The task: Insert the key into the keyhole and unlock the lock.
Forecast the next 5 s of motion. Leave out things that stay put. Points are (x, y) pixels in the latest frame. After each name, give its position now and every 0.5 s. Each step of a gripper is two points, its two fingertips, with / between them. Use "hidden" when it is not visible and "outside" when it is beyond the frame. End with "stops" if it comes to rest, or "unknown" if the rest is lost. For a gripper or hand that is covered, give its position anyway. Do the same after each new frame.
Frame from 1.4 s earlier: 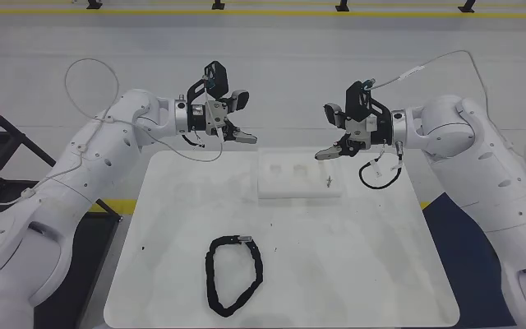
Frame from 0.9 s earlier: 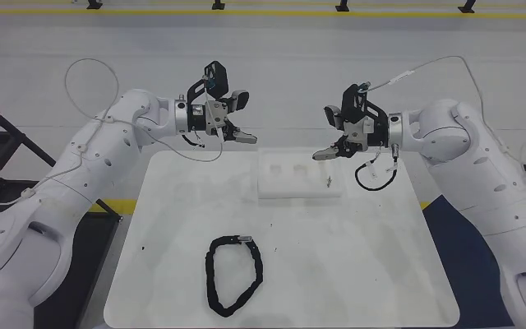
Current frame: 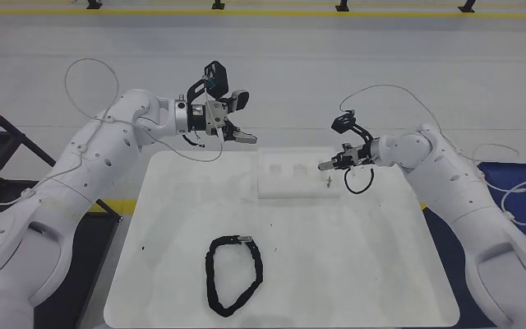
silver key: (329, 182) (329, 182) (329, 182) (329, 182) (329, 182) (329, 182) (329, 182) (329, 182) (327, 182) (325, 178) (316, 172)
robot's right gripper: (318, 168)/(342, 152) (312, 172)/(340, 170) (307, 182)/(339, 178) (313, 181)/(335, 178) (321, 181)/(334, 179) (321, 181)/(335, 179) (319, 181)/(334, 178) (319, 181)/(334, 179) (326, 182)/(327, 182) (327, 173)/(328, 173) (316, 167)/(316, 167)

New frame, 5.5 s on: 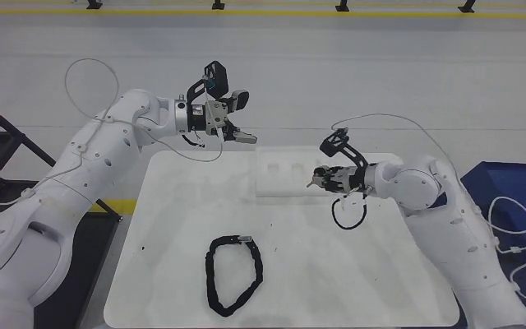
silver key: (314, 182) (327, 178) (339, 172) (344, 170) stops
robot's left gripper: (247, 95)/(256, 142) (247, 95)/(256, 141) (247, 95)/(256, 142) (238, 109)/(248, 152) (236, 149)/(242, 190) (240, 177)/(239, 219) (240, 177)/(240, 218) (238, 208)/(230, 253) (241, 216)/(231, 261) (245, 225)/(237, 257) (251, 234)/(250, 236)
robot's right gripper: (312, 179)/(312, 178) (339, 169)/(339, 169) (347, 166)/(347, 166) stops

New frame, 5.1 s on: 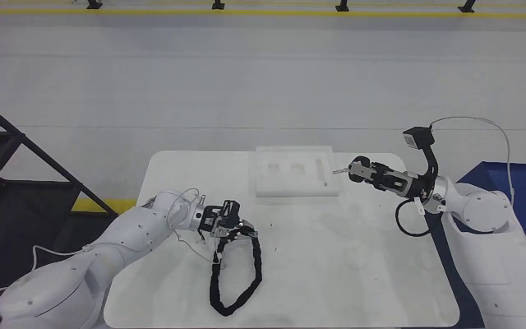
silver key: (344, 170) (342, 176) (330, 191) (330, 192) (330, 193) (323, 195) (318, 193) stops
black chain lock: (236, 271) (254, 242) (284, 214) (279, 219) (295, 223) (298, 215) stops
robot's left gripper: (253, 232)/(253, 233) (272, 213)/(271, 214) (287, 193)/(287, 195) (287, 193)/(287, 195) (304, 196)/(304, 198) (308, 195)/(308, 197) stops
robot's right gripper: (348, 166)/(347, 166) (345, 172)/(345, 172) (332, 185)/(332, 185) (332, 185)/(332, 185) (331, 189)/(331, 188) (322, 192)/(322, 191) (318, 189)/(318, 189) stops

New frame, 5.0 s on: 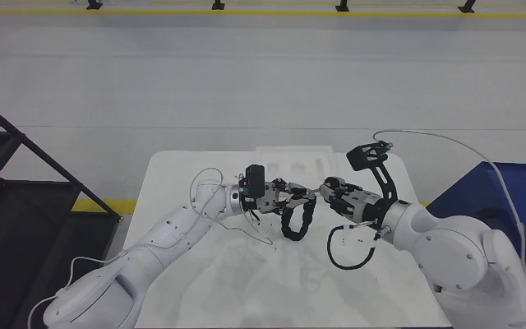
robot's right gripper: (319, 187)/(320, 186) (319, 187)/(320, 187) (319, 188)/(319, 187) (314, 189)/(315, 189) (309, 189)/(317, 187) (301, 207)/(337, 172) (312, 227)/(339, 179) (315, 229)/(338, 176) (305, 236)/(326, 181) (305, 235)/(324, 179) (321, 222)/(329, 175)

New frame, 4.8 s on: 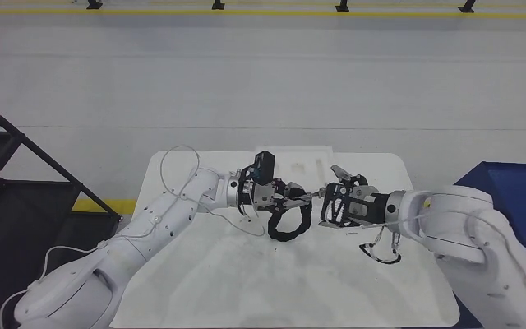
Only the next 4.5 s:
silver key: (320, 193) (320, 195) (320, 197) (320, 199) (309, 217) (301, 237) (303, 257) stops
black chain lock: (290, 218) (292, 221) (295, 225) (297, 228) (291, 232) (287, 237) (285, 244) stops
robot's left gripper: (306, 196)/(306, 198) (307, 201)/(307, 203) (307, 202)/(307, 204) (307, 204)/(307, 205) (299, 204)/(299, 206) (292, 238)/(292, 239) (293, 226)/(288, 261) (278, 149)/(277, 196) (259, 99)/(265, 147) (253, 92)/(261, 138)
robot's right gripper: (321, 227)/(333, 169) (319, 205)/(322, 188) (317, 197)/(317, 196) (315, 197)/(316, 196) (312, 223)/(331, 174) (316, 226)/(336, 170) (317, 223)/(337, 169) (317, 201)/(328, 147) (320, 159)/(328, 106) (320, 151)/(329, 98)

